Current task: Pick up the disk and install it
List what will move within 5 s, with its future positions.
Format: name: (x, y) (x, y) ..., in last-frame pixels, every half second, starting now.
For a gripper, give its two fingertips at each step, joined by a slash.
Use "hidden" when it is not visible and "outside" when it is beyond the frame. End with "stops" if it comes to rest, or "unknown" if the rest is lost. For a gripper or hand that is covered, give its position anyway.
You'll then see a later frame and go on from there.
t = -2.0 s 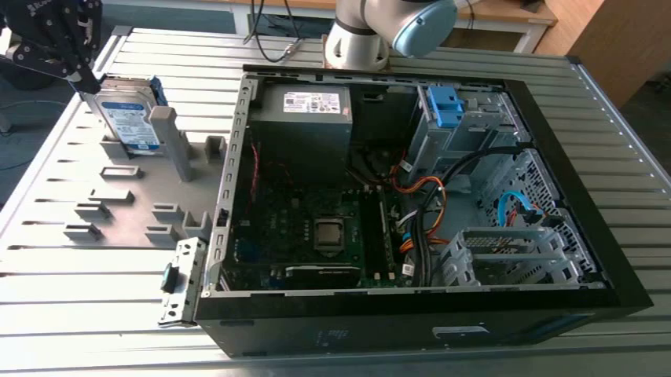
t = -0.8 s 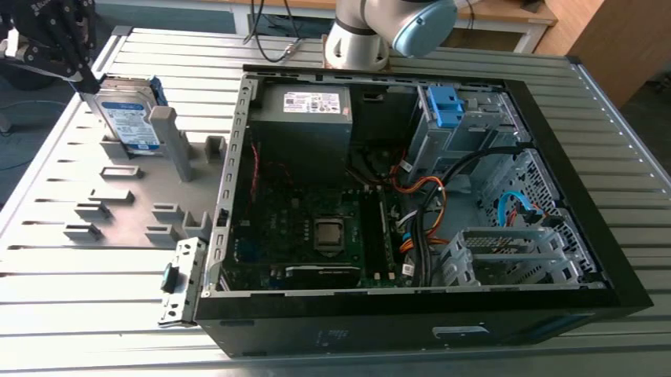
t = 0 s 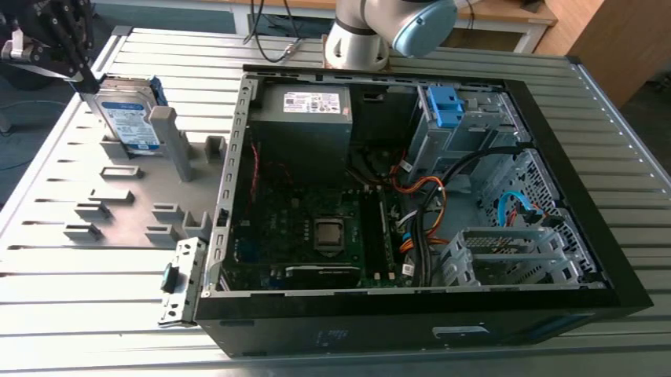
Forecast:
gripper: (94, 94)/(93, 94) (94, 94)/(93, 94) (97, 89)/(90, 99) (99, 84)/(87, 103) (100, 82)/(85, 105) (104, 81)/(90, 103) (105, 82)/(92, 104) (109, 79)/(96, 100) (113, 74)/(101, 95) stops

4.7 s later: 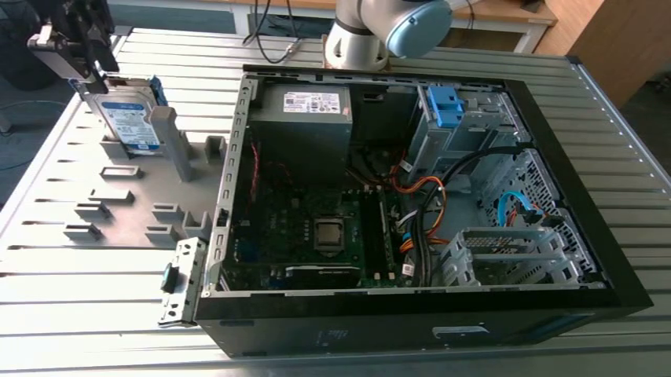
gripper: (115, 75)/(104, 95) (117, 77)/(106, 97) (114, 81)/(104, 101) (114, 85)/(104, 105) (116, 88)/(106, 108) (120, 90)/(110, 110) (121, 93)/(112, 113) (122, 94)/(112, 114) stops

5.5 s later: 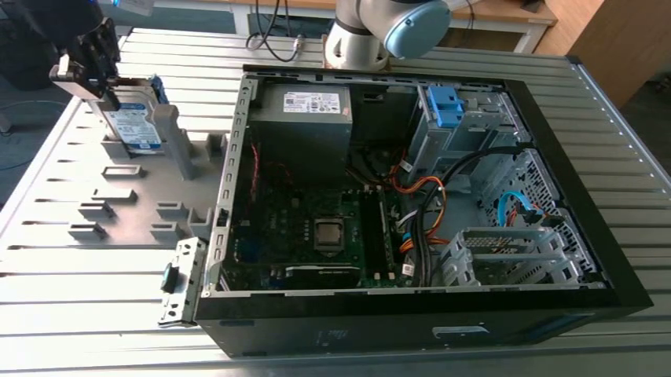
hard disk in blue caddy: (130, 116) (130, 116) (129, 114) (127, 110) (125, 106) (123, 103) (121, 100) (120, 98) (119, 96) stops
gripper: (121, 99)/(115, 111) (121, 99)/(115, 111) (120, 98)/(115, 111) (118, 93)/(112, 106) (115, 89)/(109, 101) (114, 85)/(107, 98) (112, 82)/(106, 95) (111, 79)/(104, 92) (110, 78)/(103, 90) stops

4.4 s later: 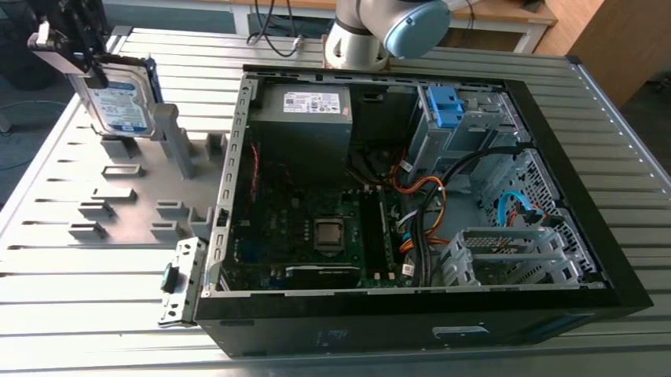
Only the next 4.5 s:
hard disk in blue caddy: (118, 95) (118, 93) (117, 91) (116, 88) (114, 85) (112, 83) (111, 80) (110, 77) stops
gripper: (109, 77)/(102, 89) (108, 74)/(101, 87) (106, 71)/(99, 84) (105, 68)/(97, 80) (103, 65)/(96, 77) (101, 61)/(94, 74) (99, 58)/(92, 71) (98, 55)/(90, 67) (96, 52)/(89, 65) (95, 50)/(87, 62)

